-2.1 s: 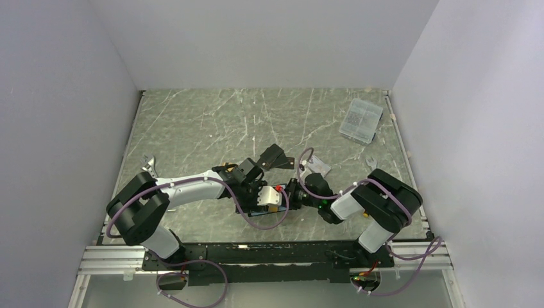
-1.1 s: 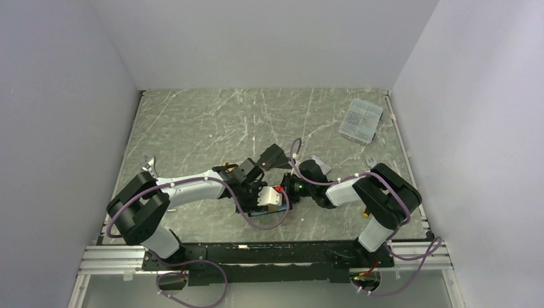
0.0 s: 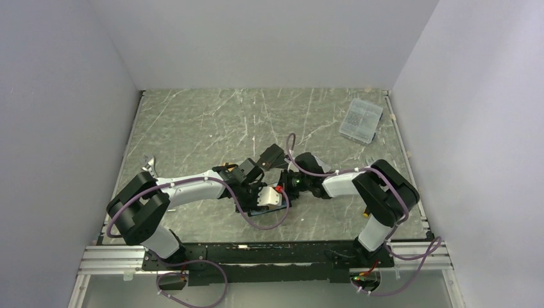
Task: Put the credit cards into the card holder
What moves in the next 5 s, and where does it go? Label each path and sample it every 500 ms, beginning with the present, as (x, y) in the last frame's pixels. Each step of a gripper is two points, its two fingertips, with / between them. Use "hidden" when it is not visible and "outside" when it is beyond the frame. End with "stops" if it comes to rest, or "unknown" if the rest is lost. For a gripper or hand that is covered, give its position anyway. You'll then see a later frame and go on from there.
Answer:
robot's right gripper: (271, 199)/(271, 199) (273, 200)/(273, 200) (272, 200)/(272, 200) (269, 198)/(273, 199) (266, 195)/(279, 195) stops

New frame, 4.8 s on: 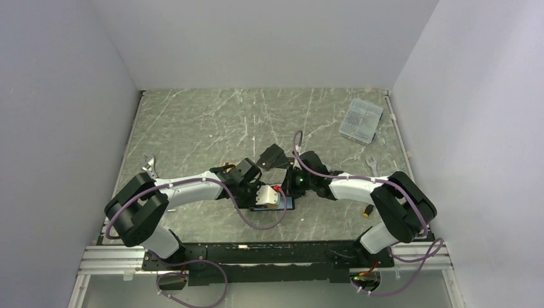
robot's left gripper: (251, 197)/(250, 206) (251, 198)/(250, 206) (251, 198)/(250, 206) (251, 198)/(250, 206) (251, 197)/(250, 206) (250, 197)/(249, 205) (246, 187)/(246, 200) (230, 128)/(240, 151) (234, 122)/(248, 138) (252, 141)/(263, 148) (261, 149)/(270, 155)
robot's right gripper: (277, 193)/(278, 194) (279, 195)/(279, 195) (276, 196)/(276, 196) (267, 199)/(267, 199) (273, 196)/(274, 197) (269, 195)/(269, 195) (270, 190)/(275, 191) (281, 156)/(293, 160) (282, 156)/(295, 161) (283, 148)/(295, 153) (283, 147)/(294, 152)

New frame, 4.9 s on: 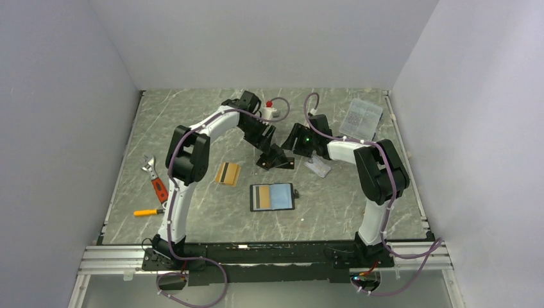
robot's left gripper: (260, 148)/(269, 154) (265, 153)/(267, 154) (267, 153)/(268, 153) (267, 153)/(268, 153) (267, 154)/(267, 154) (258, 147)/(268, 154) (259, 146)/(267, 153) (262, 158)/(265, 163) (263, 164)/(263, 164) (264, 161)/(264, 161) (265, 158)/(265, 159)
robot's right gripper: (283, 147)/(294, 151) (284, 147)/(294, 152) (280, 145)/(287, 149) (279, 148)/(283, 152) (281, 151)/(282, 152) (281, 144)/(281, 145) (281, 148)/(281, 148) (277, 147)/(277, 147) (273, 148)/(274, 148) (273, 153)/(274, 153) (268, 151)/(268, 151)

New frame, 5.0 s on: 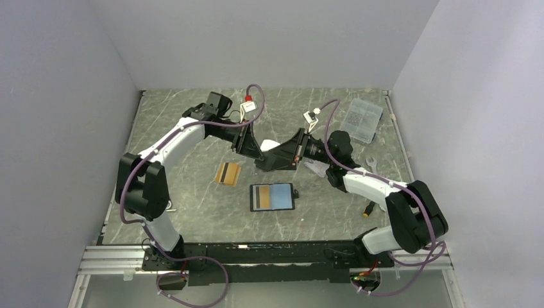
black credit card: (269, 150) (281, 170) (292, 187) (297, 193) (296, 191) (295, 192) (294, 192) (290, 191) (281, 196) (278, 191) (277, 191)
robot's left gripper: (265, 158)/(265, 159) (241, 152)/(253, 166) (237, 171)/(248, 187) (254, 191)/(260, 201) (252, 190)/(257, 199) (252, 189)/(257, 198) (252, 190)/(257, 199) (250, 184)/(256, 193) (248, 180)/(253, 189) (255, 188)/(257, 196) (253, 194)/(254, 203)
robot's right gripper: (268, 151)/(268, 151) (281, 170)/(281, 170) (293, 185)/(294, 185) (299, 191)/(299, 191) (298, 189)/(298, 189) (297, 190)/(297, 190) (294, 190)/(294, 190) (289, 187)/(289, 187) (279, 195)/(279, 195) (279, 188)/(279, 188) (278, 188)/(278, 188)

